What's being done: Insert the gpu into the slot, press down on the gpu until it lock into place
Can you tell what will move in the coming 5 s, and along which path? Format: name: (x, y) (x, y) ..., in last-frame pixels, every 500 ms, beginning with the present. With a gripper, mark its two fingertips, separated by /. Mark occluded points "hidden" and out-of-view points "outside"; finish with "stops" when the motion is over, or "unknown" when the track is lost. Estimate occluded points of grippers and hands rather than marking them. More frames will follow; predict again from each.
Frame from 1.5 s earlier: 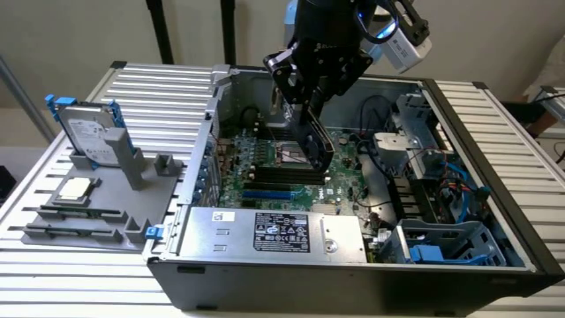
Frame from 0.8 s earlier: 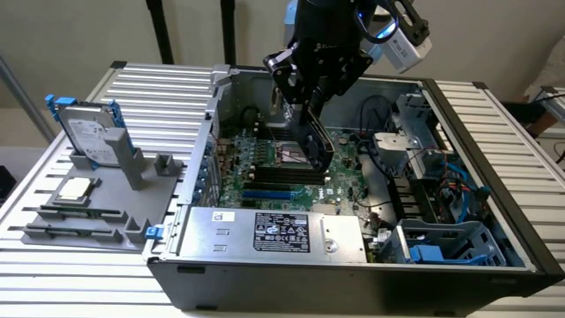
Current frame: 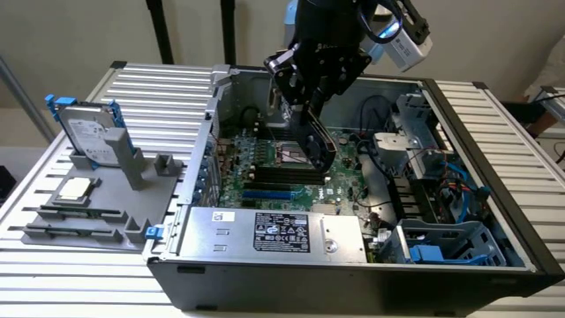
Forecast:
graphics card: (302, 123) (300, 123) (299, 123) (297, 124) (297, 125) (297, 126) (296, 128) (295, 129) (295, 131) stops
gripper: (310, 117)/(299, 119) (309, 116)/(299, 120) (308, 116)/(299, 120) (308, 117)/(299, 121) (307, 118)/(300, 123) (307, 120)/(300, 125) (306, 122)/(300, 128) (306, 124)/(301, 131) stops

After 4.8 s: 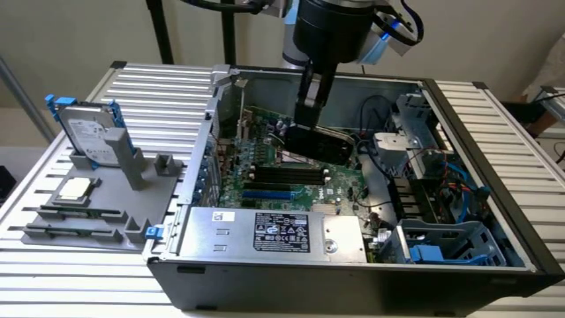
graphics card: (294, 133) (293, 134) (293, 135) (292, 136) (291, 137) (289, 140) (286, 143) (282, 148) (276, 153) (272, 157) (273, 160)
gripper: (304, 127)/(302, 135) (303, 127)/(302, 134) (303, 126)/(302, 134) (303, 125)/(302, 134) (300, 128)/(300, 136) (295, 133)/(295, 141) (293, 137)/(293, 145) (291, 142)/(291, 150) (284, 146)/(284, 155) (280, 150)/(280, 158) (281, 153)/(281, 162)

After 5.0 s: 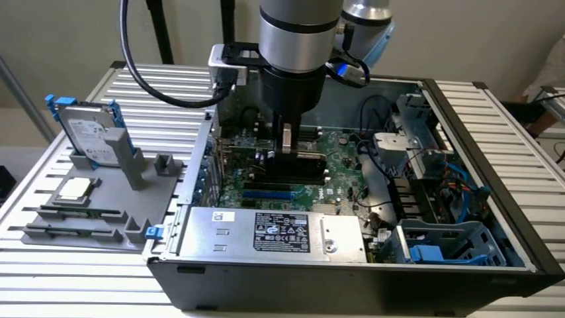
graphics card: (273, 160) (273, 163) (273, 166) (273, 167) (272, 169) (272, 171) (272, 173) (271, 173) stops
gripper: (281, 153)/(281, 162) (280, 157)/(280, 165) (280, 159)/(280, 167) (280, 161)/(280, 169) (280, 164)/(280, 172) (279, 166)/(279, 174) stops

